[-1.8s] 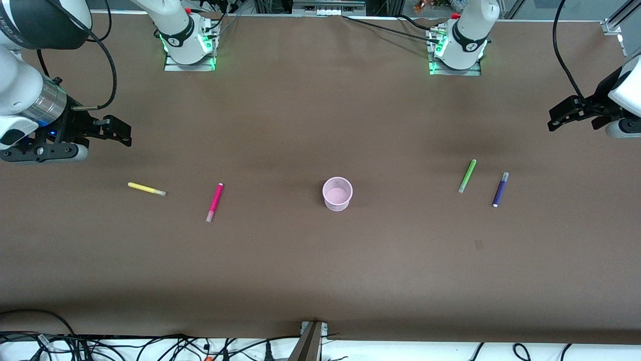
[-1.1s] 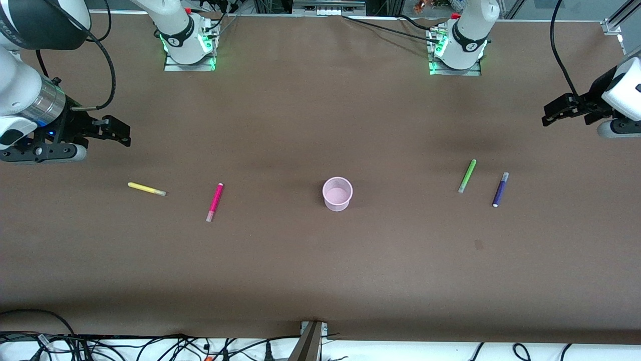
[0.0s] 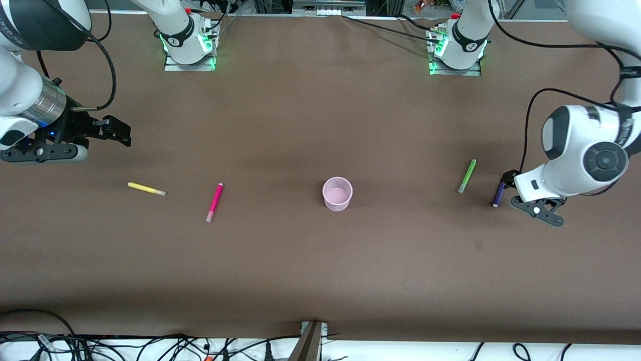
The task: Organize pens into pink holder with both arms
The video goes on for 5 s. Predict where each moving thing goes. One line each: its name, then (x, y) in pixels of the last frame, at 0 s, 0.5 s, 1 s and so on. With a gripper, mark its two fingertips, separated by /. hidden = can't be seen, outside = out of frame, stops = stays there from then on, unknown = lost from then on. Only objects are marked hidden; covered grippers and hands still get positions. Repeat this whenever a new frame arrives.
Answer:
purple pen: (501, 190) (501, 190) hidden hidden hidden (412, 188) (378, 196) (338, 198) (328, 195) (332, 196) (334, 195)
robot's left gripper: (507, 185)/(537, 199) (492, 189)/(517, 203) (490, 193)/(505, 202) (495, 197)/(499, 200) (498, 191)/(503, 195) (440, 183)/(444, 187) (366, 195)/(370, 200) (330, 201)/(333, 206) (319, 191)/(322, 198) (317, 179)/(331, 204) (350, 161)/(367, 187)
robot's right gripper: (90, 145)/(128, 143) (90, 145)/(128, 143) (90, 144)/(128, 142) (90, 144)/(128, 142) (90, 145)/(128, 143) (99, 155)/(137, 153) (111, 166)/(147, 164) (132, 173)/(166, 170) (140, 173)/(173, 170) (175, 180)/(204, 181) (202, 185)/(226, 190)

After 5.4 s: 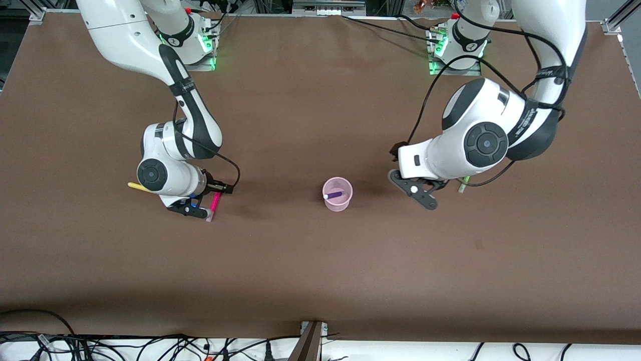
pink pen: (214, 203) (214, 203) (214, 203) (214, 203) (215, 203) (220, 202) (243, 195) (288, 179) (333, 163) (343, 171) (348, 182)
robot's left gripper: (398, 159)/(423, 179) (477, 168)/(517, 177) (556, 140)/(600, 140) (546, 126)/(588, 124) (537, 125)/(579, 125) (532, 125)/(574, 125) (531, 124)/(573, 124) stops
robot's right gripper: (208, 184)/(228, 189) (213, 182)/(228, 186) (216, 182)/(226, 185) (217, 183)/(224, 185) (218, 184)/(223, 185) (227, 181)/(231, 183) (250, 171)/(254, 173) (308, 150)/(311, 154) (358, 141)/(360, 146) (369, 155)/(370, 160) (372, 165)/(373, 170)

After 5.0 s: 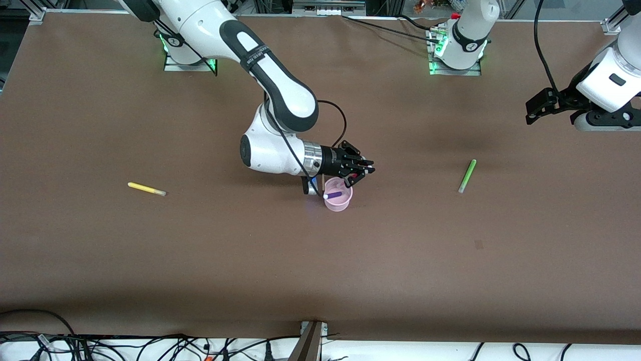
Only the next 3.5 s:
robot's right gripper: (372, 165)/(373, 170) (368, 173)/(369, 178) (363, 178)/(364, 183) (362, 179)/(363, 184) (357, 173)/(361, 194) (331, 178)/(345, 200) (239, 175)/(260, 189) (159, 143)/(188, 149)

